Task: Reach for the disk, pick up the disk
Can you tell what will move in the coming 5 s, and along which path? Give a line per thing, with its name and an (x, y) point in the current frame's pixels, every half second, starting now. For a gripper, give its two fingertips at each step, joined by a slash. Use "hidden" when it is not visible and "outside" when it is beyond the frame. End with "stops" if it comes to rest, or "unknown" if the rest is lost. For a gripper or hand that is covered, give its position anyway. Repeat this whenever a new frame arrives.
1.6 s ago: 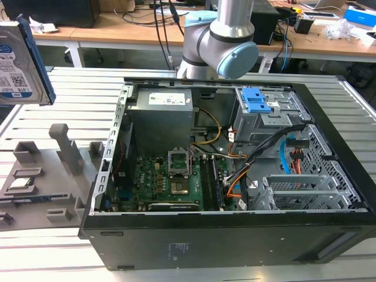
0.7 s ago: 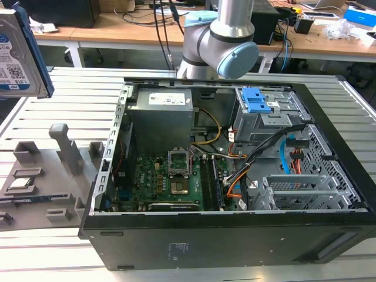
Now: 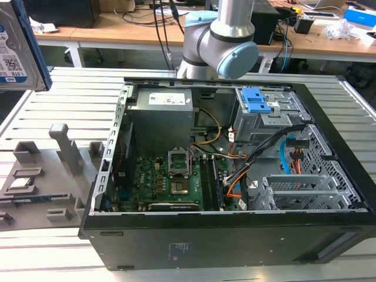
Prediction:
hard disk in blue caddy: (4, 44) (1, 33) (0, 26) (0, 25) (3, 25) (12, 25) (29, 26) (49, 26) (70, 26) (86, 26) (109, 26)
gripper: outside outside outside outside outside outside outside outside/(9, 3) outside/(34, 3) outside/(59, 4) outside/(85, 5)

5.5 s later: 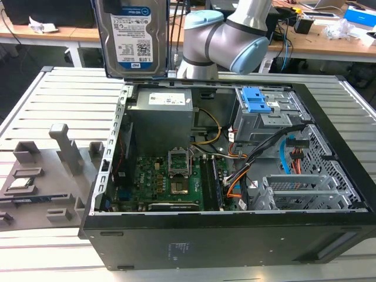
hard disk in blue caddy: (133, 26) (148, 26) (164, 26) (179, 26) (191, 27) (207, 27) (225, 28) (241, 29) (254, 29) (265, 30) (273, 30)
gripper: (111, 0)/(108, 6) (129, 1)/(128, 7) (145, 2)/(144, 8) (162, 3)/(163, 9) (176, 3)/(177, 9) (194, 4)/(196, 10) (211, 5)/(214, 11) (225, 6)/(229, 12) (239, 7)/(244, 13) (255, 8)/(260, 14) (262, 8)/(268, 14)

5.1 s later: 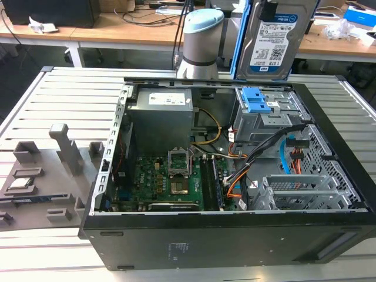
hard disk in blue caddy: (275, 30) (274, 30) (275, 31) (275, 31) (277, 33) (279, 36) (282, 40) (285, 45) (289, 49) (292, 53) (296, 57)
gripper: (262, 8)/(268, 14) (262, 7)/(267, 13) (263, 8)/(269, 15) (264, 9)/(269, 16) (264, 9)/(269, 16) (267, 12)/(272, 20) (270, 17)/(276, 25) (273, 20)/(279, 29) (276, 24)/(283, 33) (279, 28)/(286, 37) (282, 31)/(289, 41)

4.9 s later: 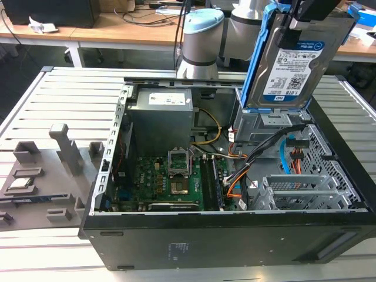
hard disk in blue caddy: (295, 56) (299, 61) (303, 67) (307, 72) (310, 75) (313, 79) (317, 83) (320, 88) (323, 92) (328, 98) (333, 104)
gripper: (281, 31)/(288, 40) (285, 35)/(292, 46) (289, 40)/(297, 51) (292, 44)/(300, 55) (295, 47)/(304, 60) (298, 51)/(307, 64) (301, 55)/(311, 68) (304, 59)/(315, 73) (308, 64)/(319, 79) (313, 70)/(324, 86) (317, 72)/(329, 88)

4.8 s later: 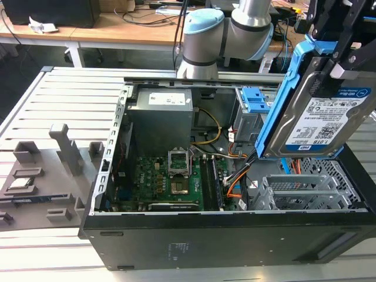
hard disk in blue caddy: (331, 102) (335, 106) (340, 110) (344, 113) (347, 117) (347, 120) (347, 122) (346, 126) (345, 131) (344, 137) (343, 141)
gripper: (315, 72)/(326, 88) (330, 73)/(342, 89) (331, 79)/(344, 95) (333, 84)/(345, 101) (334, 87)/(346, 104) (335, 89)/(347, 106) (335, 92)/(348, 108) (332, 98)/(344, 114) (328, 107)/(339, 123) (329, 114)/(340, 130) (331, 117)/(341, 134)

